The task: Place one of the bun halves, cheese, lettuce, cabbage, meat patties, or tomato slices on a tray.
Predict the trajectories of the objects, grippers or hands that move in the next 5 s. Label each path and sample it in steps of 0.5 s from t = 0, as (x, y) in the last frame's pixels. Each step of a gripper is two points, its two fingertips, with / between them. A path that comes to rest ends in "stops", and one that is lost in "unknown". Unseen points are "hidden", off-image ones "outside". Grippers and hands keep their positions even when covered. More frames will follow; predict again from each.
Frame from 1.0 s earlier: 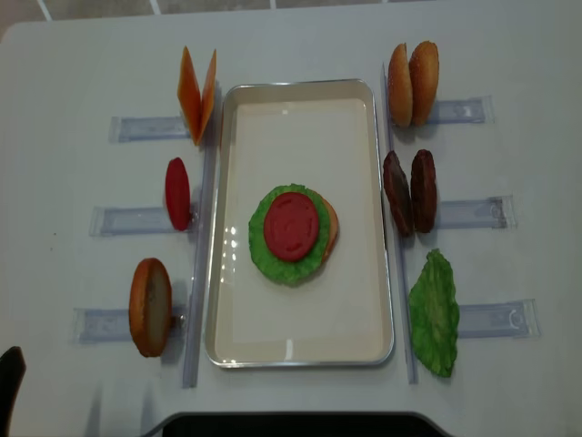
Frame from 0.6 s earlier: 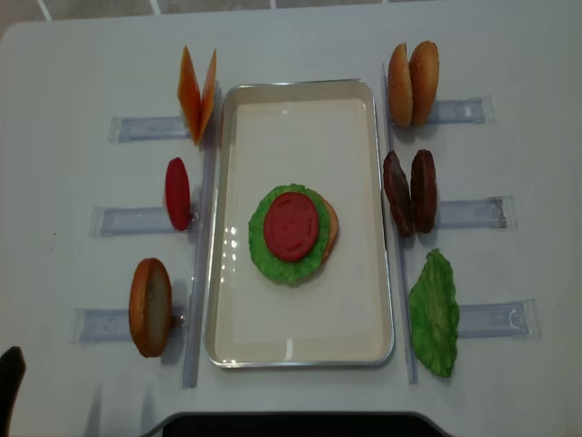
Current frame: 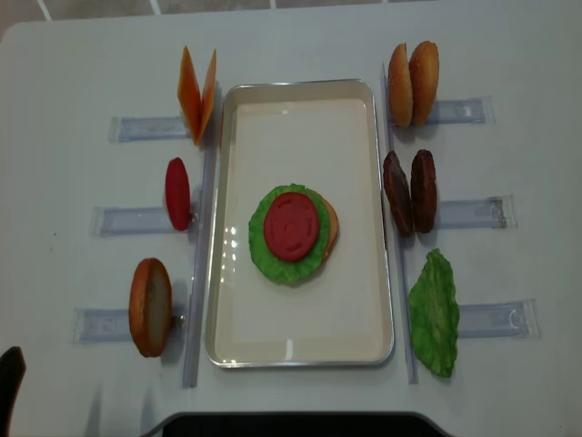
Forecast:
brown meat patty: (398, 194) (398, 194) (398, 194) (398, 194) (398, 194) (398, 194) (399, 194) (399, 194) (387, 154) (335, 186) (276, 188)
right gripper: outside outside outside (514, 123)/(569, 120) (412, 142)/(464, 131) (372, 173)/(420, 164) (369, 186)/(405, 179) (386, 183)/(400, 180) (377, 141)/(390, 138) (326, 165)/(340, 164) (272, 164)/(280, 167)

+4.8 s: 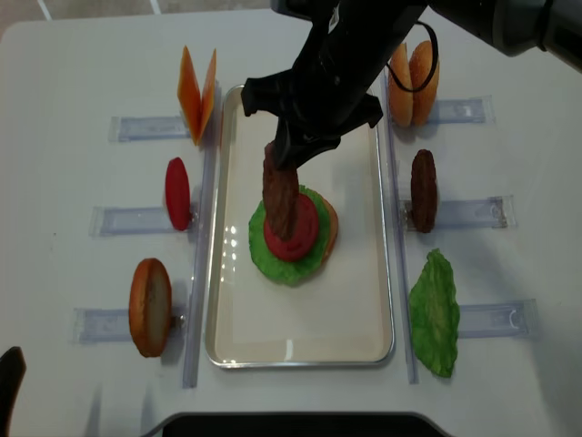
brown meat patty: (280, 190) (269, 184) (273, 200) (283, 216) (270, 206) (279, 213) (282, 213) (289, 216) (295, 218) stops
right gripper: (274, 168)/(284, 169) (267, 159)/(274, 164) (271, 177)/(277, 183) (281, 193)/(287, 200) (270, 183)/(276, 189) (279, 192)/(284, 198) (282, 192)/(287, 199) (307, 134)/(331, 137) (355, 93)/(394, 92) (442, 103)/(484, 97) outside

